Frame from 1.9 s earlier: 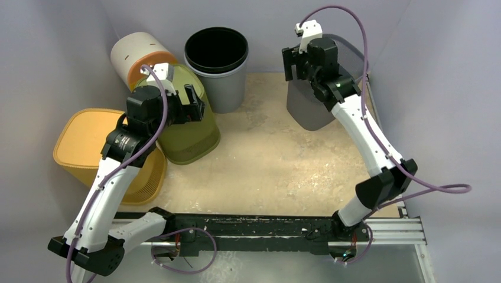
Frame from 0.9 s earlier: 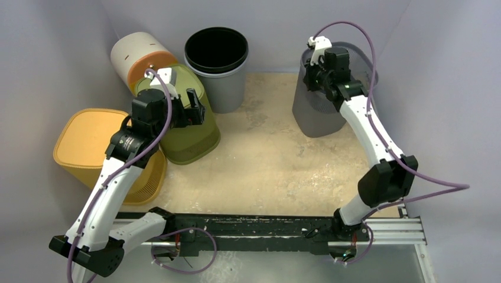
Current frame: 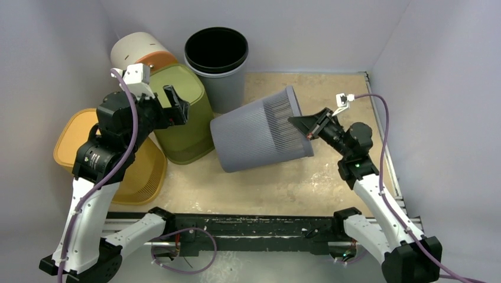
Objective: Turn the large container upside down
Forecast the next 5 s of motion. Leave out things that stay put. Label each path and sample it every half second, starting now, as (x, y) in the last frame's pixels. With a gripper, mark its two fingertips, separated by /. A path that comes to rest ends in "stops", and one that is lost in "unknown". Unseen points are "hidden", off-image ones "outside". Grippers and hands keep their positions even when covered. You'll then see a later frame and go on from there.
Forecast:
dark gray square mesh bin: (263, 132) (254, 143) (245, 152) (234, 160) (229, 163) (242, 144) (252, 134) (256, 134) (266, 132) (279, 127) (292, 121)
robot's left gripper: (158, 105)/(187, 103) (155, 110)/(184, 108) (156, 109)/(185, 106) (152, 106)/(182, 102) (153, 107)/(183, 102) (147, 111)/(178, 106) (149, 117)/(179, 112) (152, 117)/(182, 112) (153, 117)/(182, 113) (154, 118)/(184, 114) (158, 120)/(187, 116)
robot's right gripper: (290, 118)/(290, 118) (285, 139)/(285, 139) (280, 142)/(280, 142) (274, 137)/(273, 137) (257, 140)/(257, 140) (283, 127)/(282, 128) (295, 128)/(294, 131) (295, 133)/(294, 138) (300, 133)/(298, 138) (307, 121)/(305, 128) (312, 113)/(312, 118)

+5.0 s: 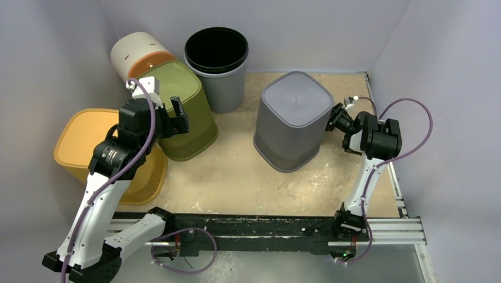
dark gray square mesh bin: (293, 120) (293, 120) (293, 120) (293, 120) (294, 118) (305, 105) (322, 83) (333, 73) (337, 71) stops
robot's left gripper: (158, 120)/(187, 116) (163, 121)/(191, 118) (164, 121)/(191, 119) (163, 122)/(191, 119) (162, 124)/(190, 121) (165, 128)/(192, 125) (165, 132)/(193, 131) (166, 136)/(193, 136) (165, 131)/(192, 130) (168, 125)/(195, 124) (167, 123)/(195, 122)
robot's right gripper: (312, 113)/(312, 118) (324, 94)/(329, 99) (313, 71)/(331, 67) (253, 136)/(265, 117) (246, 160)/(265, 148) (269, 143)/(292, 139) (292, 111)/(314, 112) (314, 100)/(335, 105) (312, 90)/(336, 94) (271, 55)/(294, 54) (245, 57)/(263, 55)

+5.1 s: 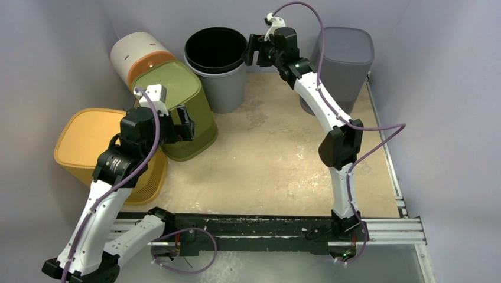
black round bin: (218, 61) (218, 62) (222, 67) (238, 71) (250, 75) (253, 77) (253, 77) (253, 76) (260, 74) (258, 76) (254, 77)
light gray round bin: (218, 73) (219, 74) (222, 78) (238, 82) (250, 86) (253, 88) (253, 88) (253, 87) (259, 86) (256, 90) (253, 91)
robot's left gripper: (167, 123)/(194, 122) (168, 128)/(195, 128) (168, 130)/(195, 131) (168, 131)/(195, 132) (167, 132)/(194, 133) (168, 136)/(195, 137) (166, 137)/(193, 137) (165, 138)/(192, 138) (165, 138)/(192, 138) (163, 140)/(190, 140) (162, 140)/(189, 140)
robot's right gripper: (243, 56)/(260, 55) (237, 54)/(251, 54) (249, 52)/(252, 52) (269, 54)/(270, 54) (280, 53)/(292, 53) (246, 64)/(258, 55) (231, 90)/(239, 80) (231, 90)/(236, 83) (235, 82)/(236, 81) (232, 76)/(236, 72) (229, 81)/(235, 75)

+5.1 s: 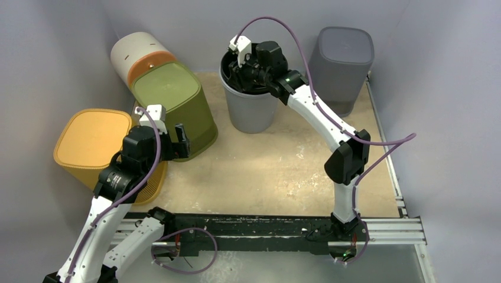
black round bin: (254, 77) (254, 77) (256, 77) (258, 69) (268, 48) (282, 46) (280, 97) (257, 160) (240, 172) (247, 169) (249, 158)
robot's left gripper: (162, 140)/(189, 140) (162, 140)/(189, 140) (161, 141)/(188, 141) (159, 141)/(187, 141) (157, 140)/(185, 139) (157, 130)/(185, 129) (154, 114)/(183, 110) (155, 113)/(184, 108) (151, 112)/(180, 107) (149, 112)/(179, 107) (145, 115)/(175, 109)
robot's right gripper: (229, 81)/(234, 76) (230, 86)/(234, 82) (231, 86)/(234, 83) (236, 71)/(237, 71) (251, 34)/(251, 34) (290, 27)/(291, 27) (293, 104)/(293, 104) (279, 147)/(279, 147) (267, 153)/(267, 153) (279, 151)/(279, 151) (289, 143)/(289, 143)

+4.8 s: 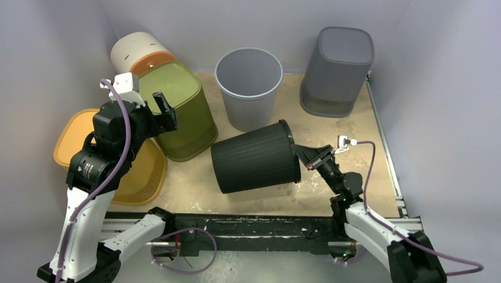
black round bin: (256, 158) (236, 158) (225, 156) (248, 141) (259, 152) (268, 150) (269, 150) (279, 145) (288, 140) (312, 130) (338, 127)
robot's left gripper: (145, 115)/(175, 110) (148, 112)/(178, 107) (146, 111)/(176, 106) (144, 114)/(175, 109) (146, 118)/(176, 113) (150, 122)/(180, 118) (158, 124)/(186, 120) (154, 122)/(183, 116) (152, 123)/(181, 117) (154, 127)/(182, 121) (156, 127)/(184, 121)
robot's right gripper: (291, 145)/(291, 145) (263, 137)/(263, 137) (263, 133)/(263, 133) (288, 141)/(288, 142) (291, 147)/(291, 152) (302, 122)/(306, 126) (296, 91)/(317, 91) (209, 154)/(229, 136) (204, 167)/(226, 151) (268, 143)/(291, 139) (298, 123)/(321, 125)

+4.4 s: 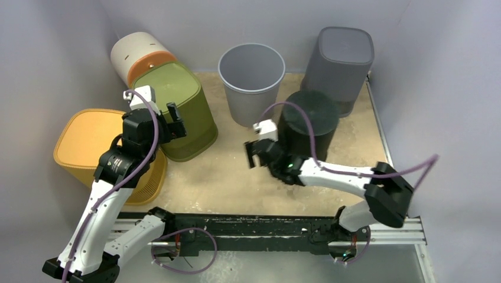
black round bin: (307, 131) (332, 127) (358, 124) (379, 121) stops
light gray round bin: (251, 84) (251, 84) (251, 84) (251, 84) (251, 84) (251, 84) (255, 85) (265, 87) (273, 92) (269, 103) (268, 104)
robot's left gripper: (153, 126)/(181, 120) (156, 127)/(184, 121) (157, 129)/(184, 123) (158, 130)/(185, 124) (161, 129)/(188, 124) (162, 129)/(189, 124) (163, 128)/(189, 123) (163, 129)/(190, 124) (163, 127)/(190, 122) (157, 125)/(185, 120) (156, 127)/(184, 122)
robot's right gripper: (251, 154)/(273, 147) (292, 124)/(315, 125) (315, 120)/(338, 124) (308, 117)/(330, 119) (271, 86)/(295, 76) (248, 93)/(265, 77) (243, 95)/(258, 79) (247, 91)/(254, 84) (252, 88)/(253, 88) (247, 106)/(252, 101) (243, 121)/(259, 103)

